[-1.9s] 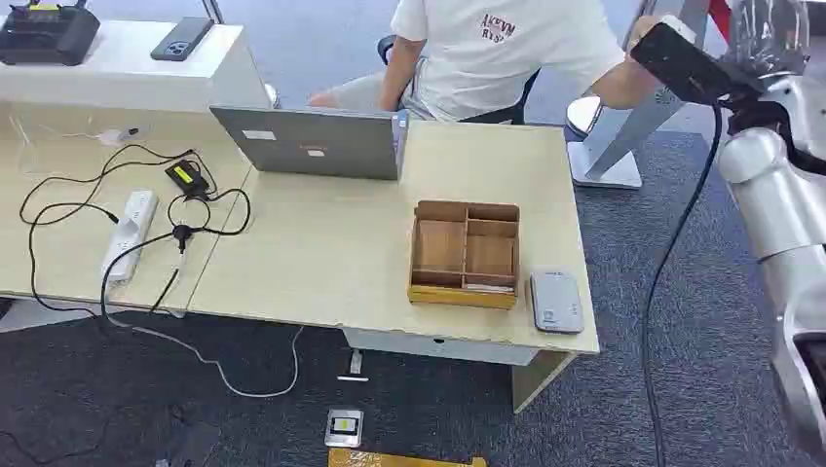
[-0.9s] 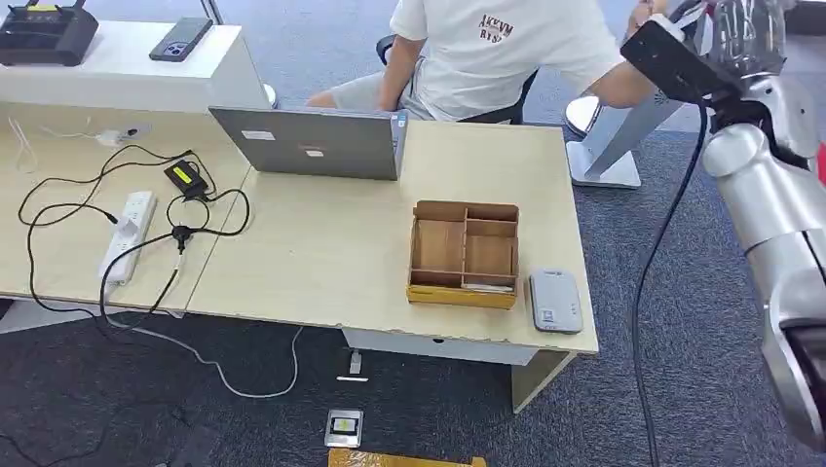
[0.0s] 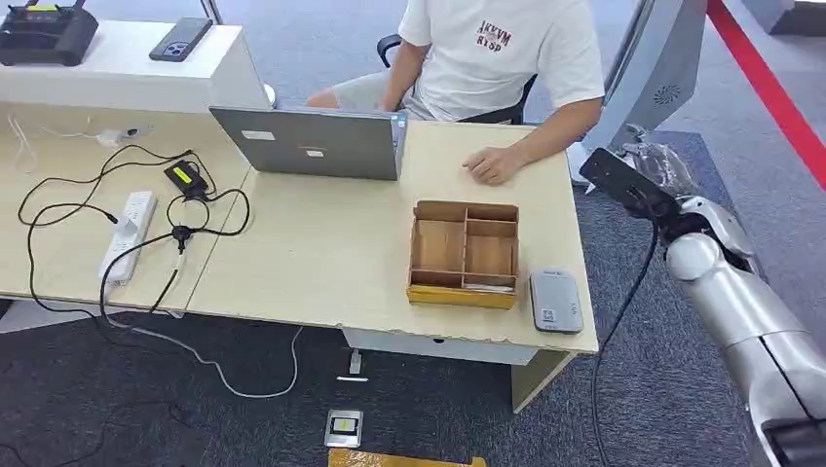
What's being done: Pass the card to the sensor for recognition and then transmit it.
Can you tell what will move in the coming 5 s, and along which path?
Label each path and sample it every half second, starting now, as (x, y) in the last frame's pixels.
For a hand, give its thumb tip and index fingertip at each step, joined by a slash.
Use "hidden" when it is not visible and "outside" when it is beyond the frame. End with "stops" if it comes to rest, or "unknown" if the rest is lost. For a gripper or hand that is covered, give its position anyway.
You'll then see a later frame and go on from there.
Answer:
white card: (598, 168) (588, 201) (575, 230) (569, 249) (567, 254) (565, 260) (561, 267) (556, 275) (554, 279) (575, 239) (635, 87)
right robot hand: (607, 166)/(607, 155) (595, 203)/(595, 192) (579, 233)/(579, 221) (573, 251)/(571, 240) (571, 256)/(570, 245) (569, 260)/(568, 250) (565, 268)/(566, 258) (561, 279)/(562, 268) (559, 284)/(560, 273) (579, 242)/(578, 231) (641, 88)/(638, 75)
human hand on the right: (476, 157)/(463, 165) (472, 163)/(461, 173) (470, 168)/(461, 181) (470, 169)/(461, 182) (469, 169)/(460, 182) (469, 169)/(460, 182) (468, 169)/(459, 182) (468, 169)/(459, 182) (467, 169)/(458, 182) (471, 163)/(462, 176) (498, 116)/(497, 130)

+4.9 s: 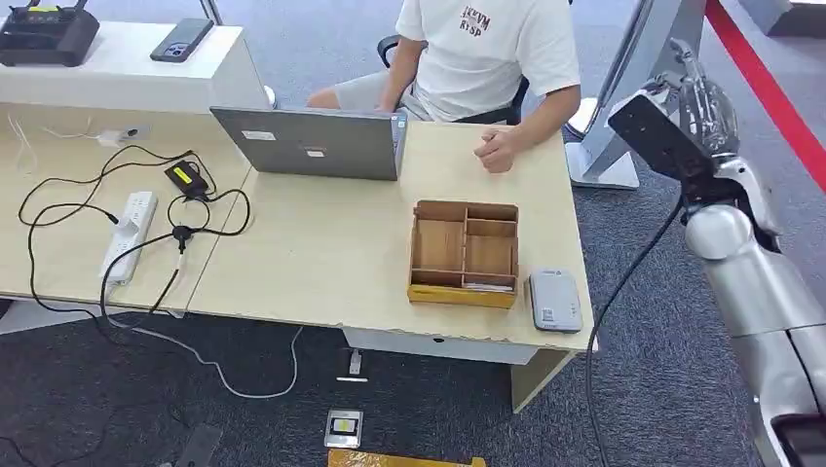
white card: (644, 99) (598, 37) hidden hidden (524, 168) (521, 169) stops
right robot hand: (649, 99)/(647, 86) (607, 41)/(604, 27) (575, 70)/(579, 31) (546, 101)/(553, 47) (528, 140)/(523, 106) (509, 208)/(518, 173) (502, 261)/(523, 217) (510, 281)/(534, 224) (511, 297)/(535, 230) (499, 301)/(520, 230) (486, 297)/(505, 224)
human hand on the right: (484, 137)/(475, 152) (554, 34)/(587, 41) (532, 78)/(541, 89) (515, 117)/(508, 130) (516, 137)/(522, 150) (514, 143)/(519, 159) (512, 145)/(513, 164) stops

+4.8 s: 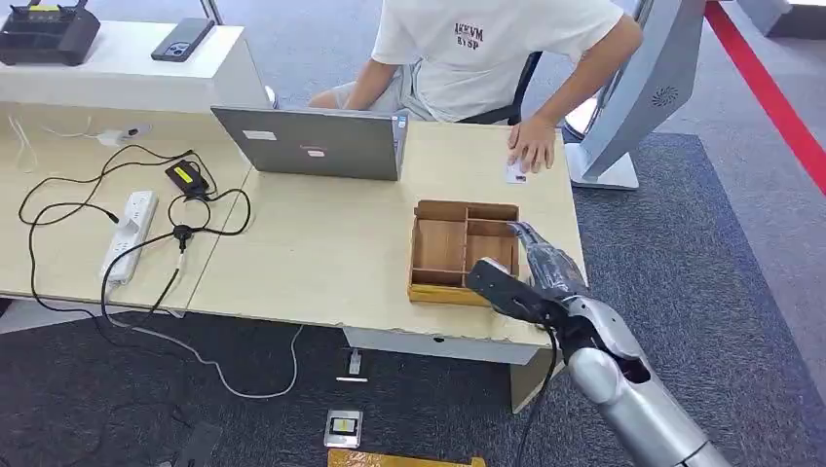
right robot hand: (489, 297)/(510, 224) (482, 297)/(499, 223) (475, 298)/(488, 222) (474, 301)/(484, 225) (476, 303)/(487, 230) (481, 305)/(493, 234) (483, 306)/(496, 239) (480, 307)/(493, 242) stops

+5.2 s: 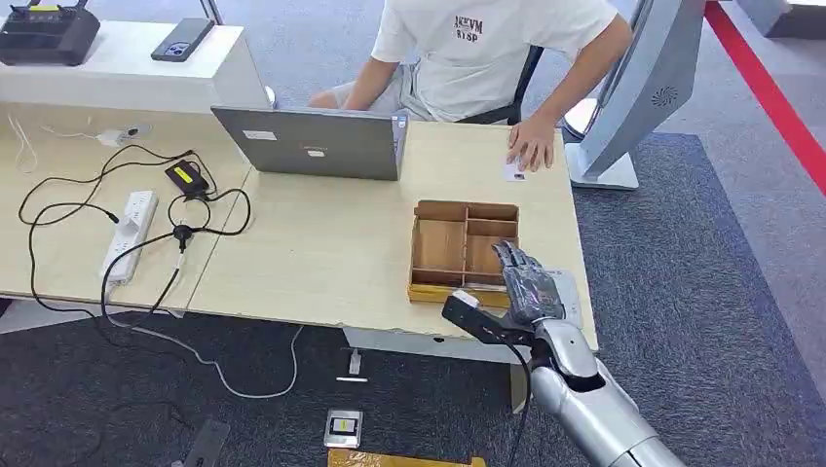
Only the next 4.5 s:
tan patterned card: (488, 286) (488, 285) (499, 255) (510, 225) (541, 156) (540, 111) (513, 132) (483, 177) (495, 225) (498, 271)
right robot hand: (481, 306)/(494, 246) (490, 294)/(489, 272) (506, 257)/(501, 243) (522, 219)/(513, 215) (558, 150)/(546, 147) (557, 107)/(544, 103) (539, 107)/(532, 77) (580, 102)/(603, 41) outside outside
human hand on the right: (511, 146)/(507, 163) (511, 146)/(507, 163) (509, 146)/(515, 160) (508, 146)/(522, 158) (516, 118)/(532, 137) (526, 101)/(538, 115) (507, 128)/(512, 143) (482, 168)/(479, 189) (498, 211)/(495, 229) (494, 255)/(491, 270)

